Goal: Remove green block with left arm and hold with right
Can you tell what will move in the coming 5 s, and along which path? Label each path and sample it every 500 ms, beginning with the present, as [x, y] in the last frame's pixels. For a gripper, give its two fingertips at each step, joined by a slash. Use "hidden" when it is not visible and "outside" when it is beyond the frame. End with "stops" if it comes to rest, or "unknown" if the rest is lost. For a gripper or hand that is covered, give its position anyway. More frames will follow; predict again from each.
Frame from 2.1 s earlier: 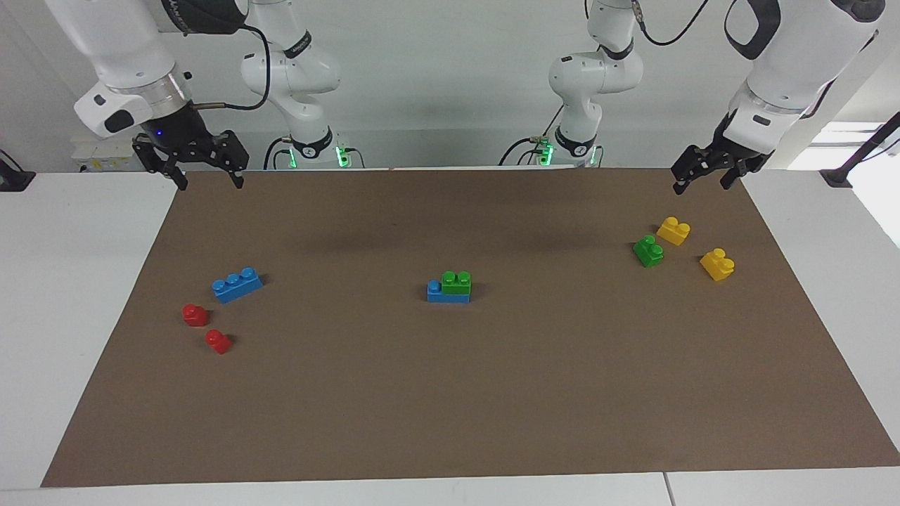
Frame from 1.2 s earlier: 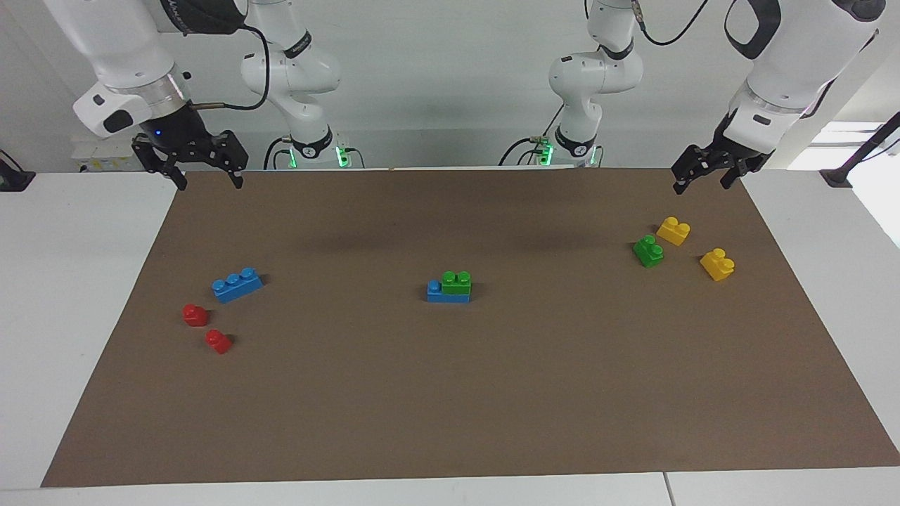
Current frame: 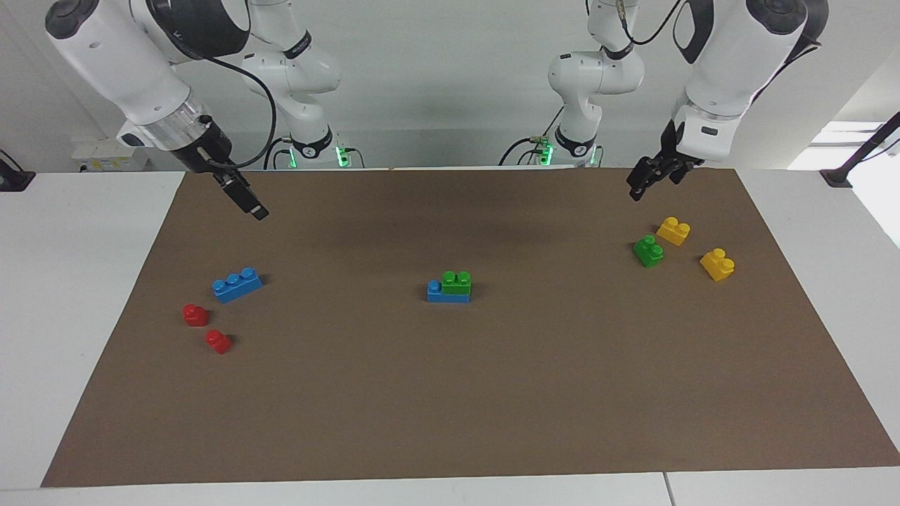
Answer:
robot's left gripper: [640, 197]/[676, 181] [585, 205]/[604, 178] [548, 211]/[554, 181] [521, 224]/[522, 194] [491, 250]/[489, 218] [478, 273]/[474, 240] [471, 296]/[465, 262] [473, 300]/[466, 268] stops
robot's right gripper: [244, 189]/[262, 215] [297, 207]/[301, 241] [354, 233]/[352, 271] [380, 245]/[377, 282] [401, 252]/[399, 287] [412, 260]/[409, 294] [421, 271]/[419, 303] [431, 275]/[428, 307] [435, 280]/[433, 309] [434, 289]/[431, 315] [434, 294]/[431, 314]

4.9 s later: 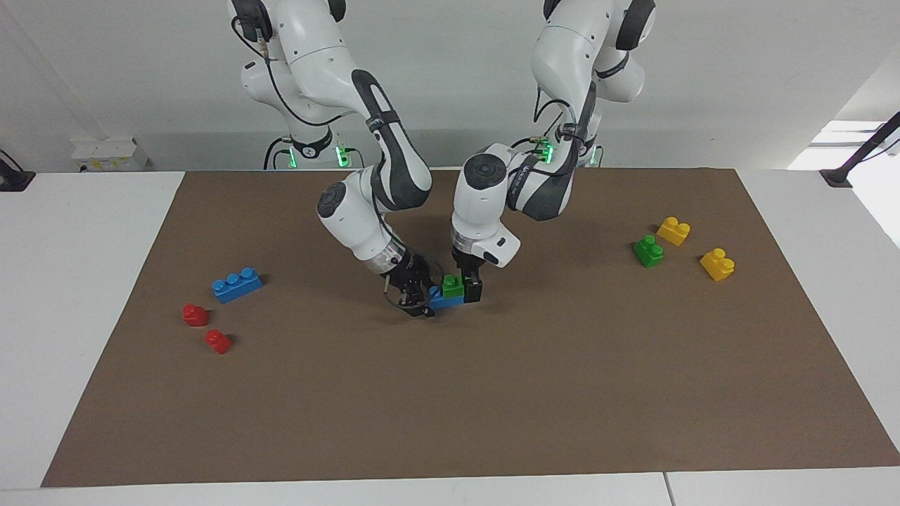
green block: [454, 285] [455, 289] [456, 291] [456, 290] [456, 290] [461, 282] [479, 274] [498, 276] [573, 285] [615, 289] [649, 294]
long blue block: [447, 297] [450, 301] [453, 302] [454, 302] [454, 302] [454, 302] [446, 303] [406, 301] [302, 305] [274, 312] [270, 320]
robot's left gripper: [469, 301]/[461, 269] [468, 301]/[460, 269] [468, 301]/[459, 269] [468, 300]/[460, 277] [468, 299]/[464, 287] [473, 290]/[469, 278] [490, 280]/[486, 268] [529, 289]/[527, 277] [589, 297]/[588, 284] [634, 301]/[636, 290] [667, 304]/[669, 294]
robot's right gripper: [434, 292]/[431, 315] [434, 297]/[432, 311] [435, 298]/[434, 310] [435, 298]/[434, 310] [435, 298]/[434, 310] [435, 299]/[434, 311] [431, 301]/[429, 313] [336, 300]/[335, 313] [266, 304]/[264, 317] [254, 314]/[252, 327] [254, 320]/[252, 333]

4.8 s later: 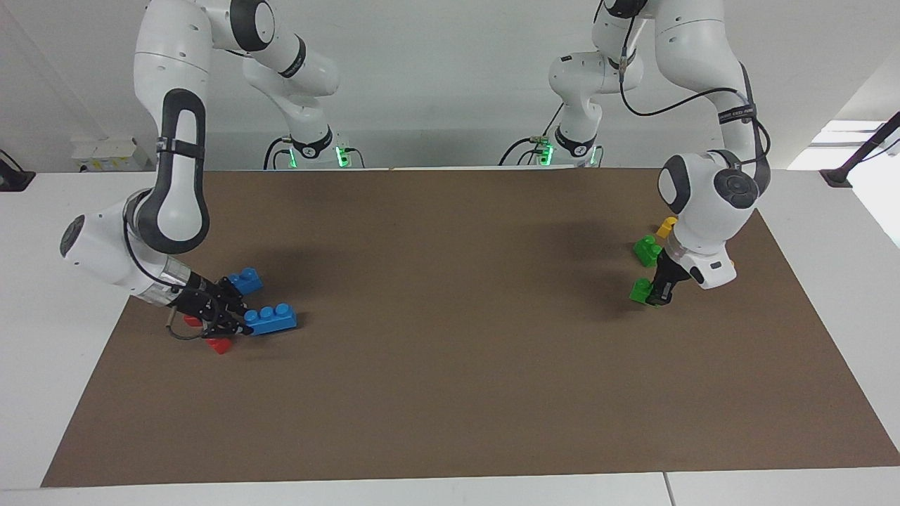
green block: [643, 291] [658, 297] [669, 302] stops
robot's left gripper: [656, 302]/[658, 291] [671, 311]/[675, 301] [676, 315]/[681, 306] [674, 319]/[685, 301] [686, 312]/[702, 288] [693, 284]/[721, 266] [694, 251]/[732, 240] [682, 222]/[724, 214] [665, 199]/[708, 193] [666, 191]/[707, 186] [661, 189]/[702, 185]
robot's right gripper: [253, 319]/[251, 332] [254, 320]/[252, 333] [249, 311]/[243, 339] [237, 277]/[234, 310] [216, 245]/[237, 266] [198, 219]/[239, 226] [198, 190]/[247, 190] [190, 187]/[241, 187] [185, 187]/[237, 188] [188, 188]/[240, 188] [197, 189]/[248, 188]

